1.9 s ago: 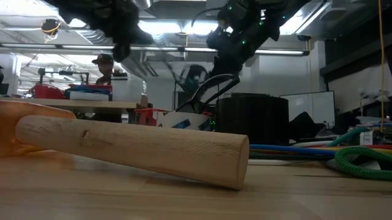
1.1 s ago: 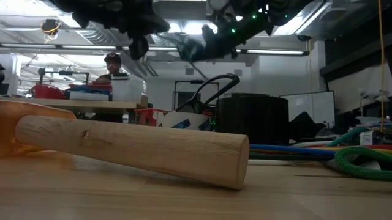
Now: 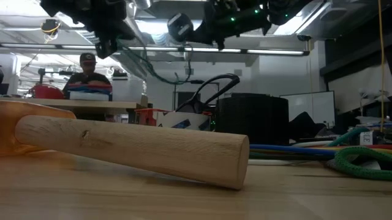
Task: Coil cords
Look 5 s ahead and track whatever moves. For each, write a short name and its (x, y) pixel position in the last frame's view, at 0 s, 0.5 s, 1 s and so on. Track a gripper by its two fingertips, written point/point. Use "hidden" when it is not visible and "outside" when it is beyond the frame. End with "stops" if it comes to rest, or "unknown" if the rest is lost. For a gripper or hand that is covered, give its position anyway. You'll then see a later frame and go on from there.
black round cord winder: (180, 28) (204, 72) (223, 99) (200, 56) (187, 24) (199, 26) hidden (285, 18) (254, 38) (222, 34) (212, 22)
teal cable: (162, 75) (179, 52) (175, 64) (145, 72) (139, 55) (153, 35) (210, 45) (248, 48) (244, 77) (233, 79) (224, 79)
robot's left gripper: (132, 37)/(132, 37) outside outside (105, 17)/(105, 16) (118, 38)/(118, 38) (143, 38)/(141, 29) (178, 32)/(177, 25) (200, 20)/(198, 13) (201, 25)/(197, 17) (201, 35)/(197, 27) (202, 35)/(200, 29)
robot's right gripper: (186, 39)/(186, 39) (209, 78)/(209, 78) (244, 104)/(244, 104) (192, 57)/(192, 57) (191, 37)/(191, 37) (199, 43)/(199, 43) (245, 8)/(245, 8) (272, 8)/(272, 8) (262, 47)/(262, 47) (231, 48)/(231, 48) (220, 40)/(220, 40)

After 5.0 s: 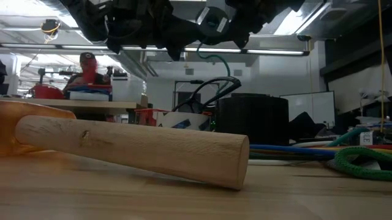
black round cord winder: (212, 22) (207, 19) (202, 15) (197, 6) (192, 1) (191, 1) (191, 1) (191, 1) (188, 8) (183, 25) (184, 42)
teal cable: (224, 79) (217, 77) (209, 76) (202, 75) (209, 73) (208, 72) (208, 72) (209, 73) (217, 72) (226, 72) (222, 79)
robot's left gripper: (202, 35)/(200, 29) (201, 31)/(201, 31) (195, 27)/(195, 27) (191, 11)/(191, 11) outside outside outside outside (183, 9)/(183, 9) (175, 34)/(175, 34) (175, 48)/(175, 48)
robot's right gripper: (220, 40)/(220, 40) (220, 40)/(220, 40) (223, 38)/(222, 41) (222, 37)/(223, 40) (205, 37)/(206, 41) (196, 43)/(197, 48) (195, 41)/(195, 45) (199, 47)/(199, 47) (216, 49)/(216, 49) (219, 35)/(219, 35) (213, 23)/(213, 23)

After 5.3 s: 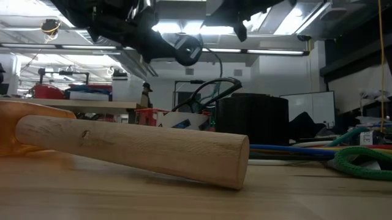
black round cord winder: (188, 51) (193, 50) (198, 47) (202, 45) (201, 45) (197, 38) (194, 29) (192, 23) (190, 17) (188, 13) (186, 11)
teal cable: (219, 82) (210, 84) (202, 83) (197, 82) (193, 84) (190, 81) (185, 77) (180, 74) (174, 71) (167, 70) (160, 68)
robot's left gripper: (180, 55)/(180, 55) (185, 56)/(185, 56) (191, 47)/(191, 47) (196, 46)/(196, 46) (196, 42)/(196, 42) (193, 38)/(193, 38) (186, 30)/(186, 30) (183, 20)/(183, 20) (183, 18)/(183, 18) (183, 14)/(183, 14) (183, 14)/(183, 14)
robot's right gripper: (206, 25)/(206, 25) (192, 29)/(192, 29) (186, 31)/(186, 31) (186, 32)/(186, 32) (184, 27)/(187, 37) (188, 14)/(188, 29) outside/(204, 2) (214, 19)/(214, 32) (203, 21)/(202, 33) (198, 17)/(198, 29) (193, 13)/(192, 21)

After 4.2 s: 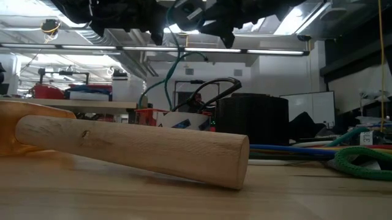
black round cord winder: (189, 15) (187, 12) (185, 10) (186, 12) (198, 22) (200, 20) (200, 20) (200, 20) (200, 20) (200, 20) hidden
teal cable: (171, 70) (164, 69) (157, 68) (162, 68) (185, 72) (184, 68) (191, 69) (190, 67) (187, 66) (187, 70) (190, 69)
robot's left gripper: (183, 16)/(183, 16) (183, 14)/(183, 14) (183, 15)/(183, 15) (183, 15)/(183, 14) (175, 7)/(173, 1) (180, 29)/(179, 24) (189, 34)/(188, 28) (190, 31)/(188, 24) (192, 23)/(190, 17) (191, 22)/(191, 22) (190, 34)/(189, 27)
robot's right gripper: (199, 20)/(199, 32) (198, 15)/(197, 28) (192, 17)/(192, 20) (193, 23)/(193, 24) (205, 30)/(205, 30) (205, 29)/(205, 29) (205, 29)/(205, 29) (206, 29)/(206, 29) (205, 29)/(205, 29) (204, 27)/(204, 27) (210, 14)/(210, 14)

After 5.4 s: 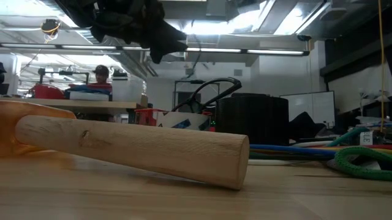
teal cable: (194, 66) (206, 56) (197, 54) (197, 54) (198, 54) (194, 64) (207, 64) (204, 65) (200, 65) stops
robot's left gripper: (187, 47)/(185, 39) (190, 48)/(190, 42) (199, 44)/(200, 36) (199, 40)/(200, 38) (199, 40)/(199, 40) (193, 60)/(193, 60) (163, 101)/(163, 101) (181, 83)/(181, 83) (190, 65)/(193, 57) (193, 60)/(195, 50) (197, 64)/(200, 54)

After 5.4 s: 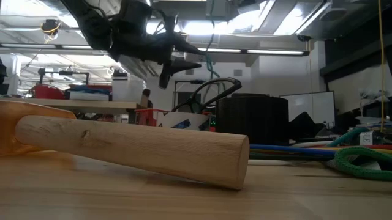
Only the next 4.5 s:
black round cord winder: hidden hidden hidden hidden hidden hidden hidden hidden (202, 2) (217, 8)
teal cable: (209, 65) (204, 65) (203, 65) (203, 66) (205, 67) (187, 72) (186, 71) (208, 64) (190, 73) (194, 72)
robot's left gripper: (201, 65)/(204, 55) (202, 63)/(204, 52) (202, 62)/(204, 52) (202, 59)/(202, 58) (190, 82)/(190, 82) (144, 128)/(144, 128) (143, 129)/(145, 127) (180, 104)/(182, 99) (200, 69)/(201, 63) (187, 48)/(188, 43)
robot's right gripper: outside outside outside outside outside outside outside outside (208, 0)/(208, 0) (221, 15)/(221, 15)

